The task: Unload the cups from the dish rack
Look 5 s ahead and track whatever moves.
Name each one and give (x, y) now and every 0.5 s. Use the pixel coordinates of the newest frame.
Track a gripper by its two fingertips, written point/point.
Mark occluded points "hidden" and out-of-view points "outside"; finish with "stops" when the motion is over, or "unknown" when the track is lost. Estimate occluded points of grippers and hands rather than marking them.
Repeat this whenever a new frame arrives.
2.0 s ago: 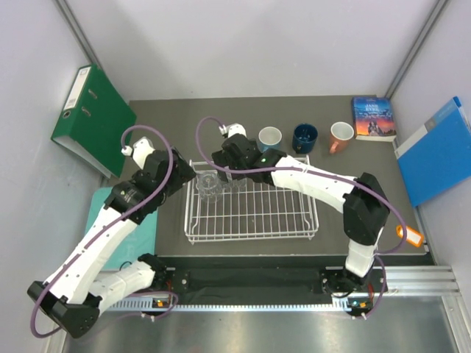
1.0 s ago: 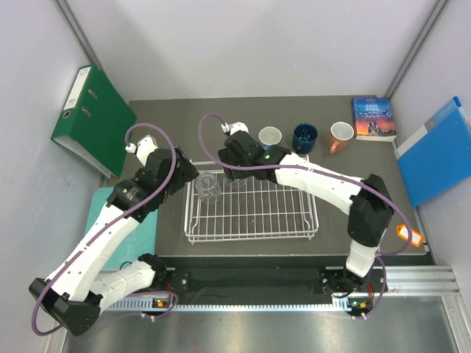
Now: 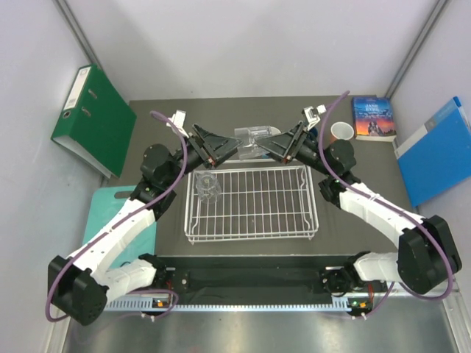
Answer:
clear glass tumbler: (254, 143) (250, 143) (245, 145) (244, 126) (217, 118) (194, 143) (201, 143) stops
robot's left gripper: (238, 148)/(241, 139) (242, 144)/(243, 140) (245, 141)/(245, 141) (247, 124)/(247, 124) (222, 115)/(223, 115) (203, 141)/(204, 141) (210, 143)/(211, 142) (208, 145)/(212, 145) (196, 133)/(219, 125) (167, 136)/(192, 121) (150, 171)/(175, 156)
robot's right gripper: (257, 140)/(256, 143) (253, 140)/(251, 144) (248, 145)/(247, 147) (251, 136)/(261, 138) (281, 136)/(307, 139) (290, 149)/(317, 149) (287, 157)/(314, 156) (287, 160)/(314, 159) (287, 160)/(314, 159) (242, 189)/(265, 176) (212, 192)/(234, 175)

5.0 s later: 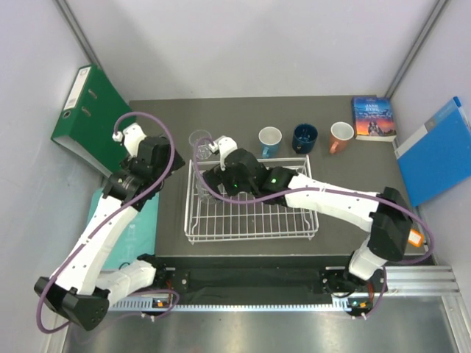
clear glass tumbler: (208, 187) (208, 187) (208, 187) (222, 176) (254, 154) (251, 160) (246, 161) (242, 159) (240, 155) (224, 131) (200, 132)
robot's left gripper: (150, 173)/(174, 157) (148, 185)/(171, 168) (148, 191)/(170, 174) (158, 187)/(181, 171) (195, 167)/(211, 154) (224, 154)/(229, 144) (231, 151)/(231, 142) (233, 150)/(233, 145) (239, 149)/(239, 148) (226, 117)/(227, 116) (206, 119)/(207, 119)
robot's right gripper: (210, 191)/(232, 175) (195, 194)/(215, 178) (198, 193)/(210, 184) (213, 174)/(230, 163) (250, 157)/(262, 154) (250, 159)/(255, 158) (245, 160)/(250, 159) (235, 155)/(239, 155) (237, 160)/(242, 159) (261, 145)/(280, 144) (280, 158)/(306, 156)

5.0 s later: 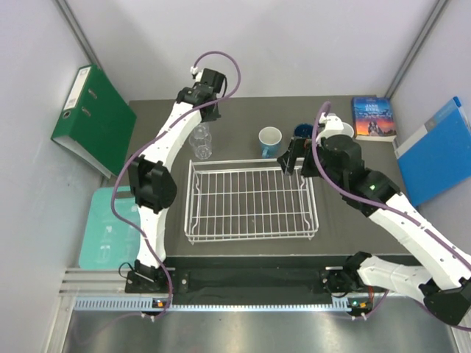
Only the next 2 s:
robot's left gripper: (206, 119)/(207, 119) (204, 122)/(205, 122) (208, 129)/(209, 129) (195, 128)/(218, 126) (186, 123)/(213, 118)
robot's right gripper: (280, 158)/(306, 156) (284, 163)/(312, 158) (284, 164)/(311, 159) (284, 164)/(311, 158) (289, 163)/(317, 159)

